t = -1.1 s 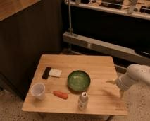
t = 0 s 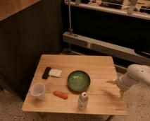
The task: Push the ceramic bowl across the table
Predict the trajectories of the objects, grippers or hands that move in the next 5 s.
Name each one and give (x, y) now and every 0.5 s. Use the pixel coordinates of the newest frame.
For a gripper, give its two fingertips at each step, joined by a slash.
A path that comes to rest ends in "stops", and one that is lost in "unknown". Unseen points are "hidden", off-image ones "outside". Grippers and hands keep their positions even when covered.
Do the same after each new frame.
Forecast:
robot's right gripper: (118, 97)/(106, 83) (118, 97)/(106, 82) (117, 96)/(105, 82) (114, 94)/(102, 81) (114, 93)/(101, 81) (112, 93)/(100, 80) (111, 92)/(99, 80) (110, 91)/(98, 79) (109, 90)/(96, 78) (107, 88)/(95, 77) (104, 86)/(96, 78)

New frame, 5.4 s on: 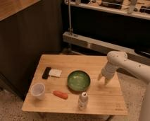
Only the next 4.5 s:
green ceramic bowl: (79, 81) (79, 81) (79, 81) (78, 81) (77, 81) (73, 80) (69, 79) (64, 78) (62, 77) (60, 77)
white rectangular sponge: (55, 73) (55, 73) (55, 73) (55, 73) (55, 73) (55, 73) (55, 73) (52, 72) (50, 71) (48, 71)
black rectangular block: (47, 73) (47, 73) (47, 73) (47, 73) (47, 73) (47, 73) (47, 73) (44, 72) (42, 71) (40, 71)
robot's right gripper: (103, 85)/(97, 80) (97, 83)/(95, 81) (95, 83)/(93, 81) (93, 83)/(90, 81) (90, 83)/(87, 81) (86, 82)/(83, 81) (81, 82)/(79, 81) (76, 81)/(74, 80) (73, 80)/(71, 79) (72, 79)/(69, 78)

